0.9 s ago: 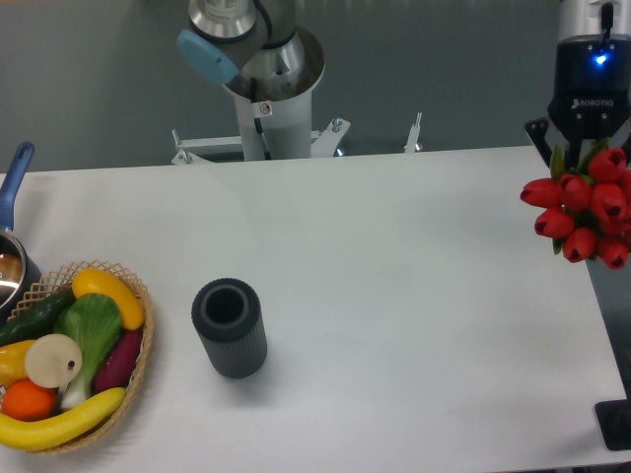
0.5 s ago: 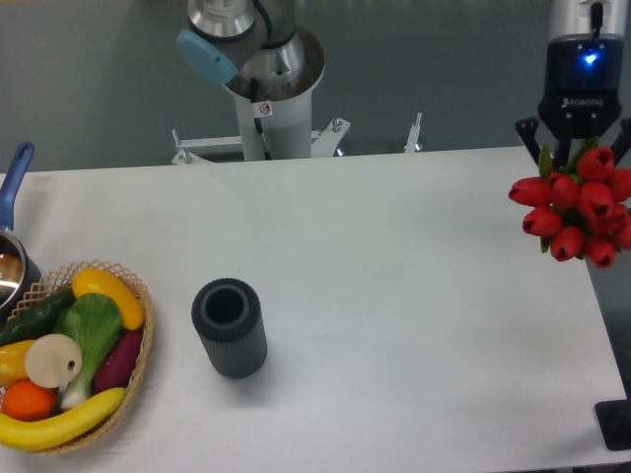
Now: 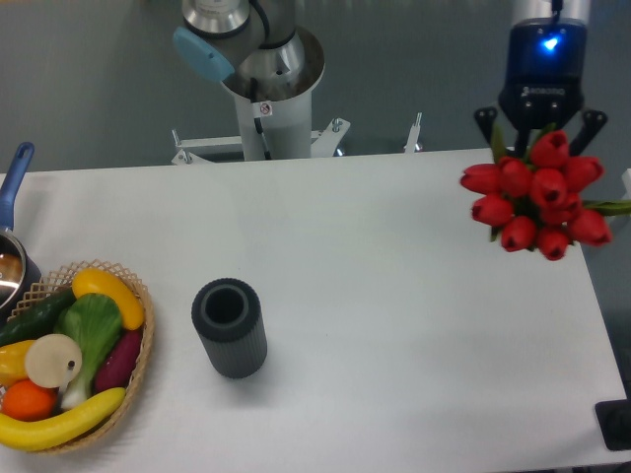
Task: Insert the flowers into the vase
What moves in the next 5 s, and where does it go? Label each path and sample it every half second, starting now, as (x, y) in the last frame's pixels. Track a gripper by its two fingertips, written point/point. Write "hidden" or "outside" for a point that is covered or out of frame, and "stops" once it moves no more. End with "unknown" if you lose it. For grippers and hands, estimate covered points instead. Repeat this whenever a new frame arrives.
red tulip bouquet: (537, 194) (380, 182) (250, 198) (201, 224) (177, 251) (160, 269) (154, 280) (169, 294) (187, 304) (204, 305) (207, 295)
gripper: (532, 200)/(518, 199) (381, 208)/(366, 201) (229, 218)/(218, 208) (209, 265)/(199, 253) (192, 279)/(182, 267) (174, 296)/(165, 283) (168, 299)/(160, 287) (179, 312)/(171, 301) (200, 316)/(192, 306) (217, 319)/(209, 308) (216, 311)/(208, 300)

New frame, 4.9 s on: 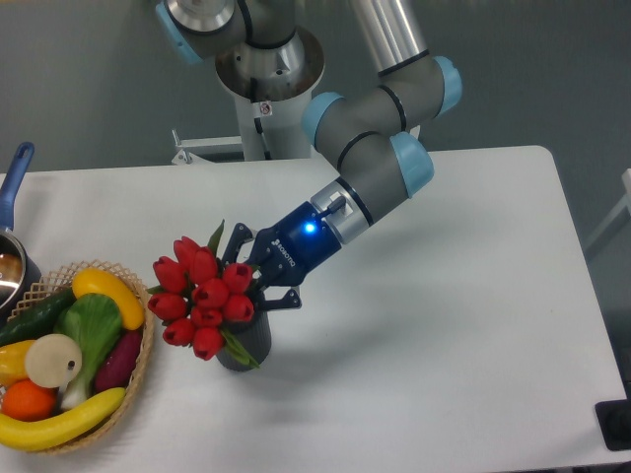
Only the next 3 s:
red tulip bouquet: (207, 299) (208, 283) (218, 282) (235, 271) (223, 285) (229, 282) (229, 282)
gripper: (219, 315)/(210, 304) (218, 301)/(208, 287) (242, 302)/(204, 252) (273, 284)/(230, 239) (357, 255)/(304, 226) (480, 194)/(419, 186) (546, 93)/(485, 90)

